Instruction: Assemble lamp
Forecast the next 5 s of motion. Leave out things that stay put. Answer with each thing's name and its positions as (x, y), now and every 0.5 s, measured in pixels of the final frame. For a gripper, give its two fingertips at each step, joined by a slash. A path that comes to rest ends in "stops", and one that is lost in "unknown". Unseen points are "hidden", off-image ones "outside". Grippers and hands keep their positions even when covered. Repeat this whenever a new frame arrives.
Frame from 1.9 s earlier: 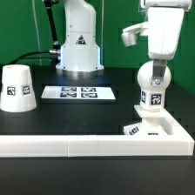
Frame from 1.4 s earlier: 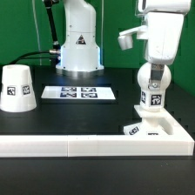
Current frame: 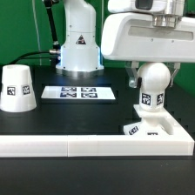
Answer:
gripper: (139, 87)/(164, 86) (136, 85)/(166, 87) (136, 84)/(167, 89) (139, 84)/(166, 90) (144, 83)/(158, 90) (149, 82)/(158, 92) (146, 83)/(171, 90) (136, 84)/(171, 89) (141, 83)/(179, 83) (141, 85)/(174, 82) (144, 87)/(167, 81)

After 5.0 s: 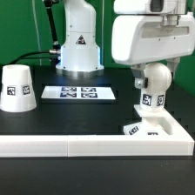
white lamp bulb: (154, 86) (154, 86) (154, 86) (154, 86) (153, 86) (151, 86) (149, 86) (150, 86) (151, 86) stops
white lamp base: (149, 128) (149, 128) (149, 128) (149, 128) (148, 128) (146, 128) (144, 128) (145, 128) (147, 128) (149, 128) (149, 128)
gripper: (144, 87)/(167, 81) (144, 87)/(159, 81) (155, 88)/(152, 80) (161, 89)/(147, 81) (157, 88)/(147, 82) (147, 87)/(150, 82) (139, 85)/(157, 83) (136, 84)/(161, 84) (136, 83)/(167, 86) (138, 83)/(169, 87) (141, 82)/(167, 88)

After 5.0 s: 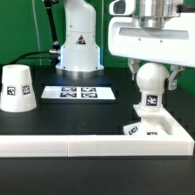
white lamp bulb: (152, 87) (150, 86) (149, 85) stops
white lamp base: (149, 128) (146, 127) (144, 126) stops
gripper: (141, 82)/(167, 88) (145, 81)/(163, 88) (144, 81)/(165, 89) (151, 72)/(178, 79) (151, 71)/(179, 78) (132, 67)/(163, 71) (124, 67)/(156, 72) (84, 70)/(115, 73) (51, 67)/(81, 70) (23, 65)/(54, 68) (17, 66)/(46, 69)

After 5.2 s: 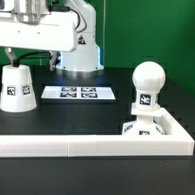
white lamp bulb: (148, 85) (148, 85) (148, 85) (148, 85) (148, 85) (148, 85) (148, 85) (148, 85) (148, 85) (145, 85) (144, 85)
white lamp base: (144, 126) (144, 126) (144, 126) (144, 126) (144, 126) (144, 126) (144, 126) (144, 126) (144, 126) (141, 126) (140, 126)
white lamp shade: (17, 89) (17, 89) (17, 89) (21, 90) (23, 88) (61, 74) (73, 68) (94, 59) (125, 36) (137, 38) (145, 48)
gripper: (18, 67)/(47, 70) (18, 67)/(46, 70) (18, 74)/(46, 77) (25, 76)/(38, 77) (37, 76)/(39, 76) (72, 64)/(74, 64) (85, 55)/(87, 55) (113, 46)/(115, 46) (143, 13)/(146, 12) (157, 12)/(159, 12) (170, 36)/(173, 36)

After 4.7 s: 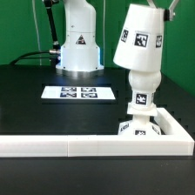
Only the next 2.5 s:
white lamp shade: (141, 39) (148, 54) (149, 64) (147, 82) (146, 91) (146, 91)
gripper: (162, 22)/(165, 21) (169, 36)/(172, 36) (170, 47)/(173, 47) (168, 60)/(170, 60) (157, 56)/(179, 57) (151, 44)/(193, 45)

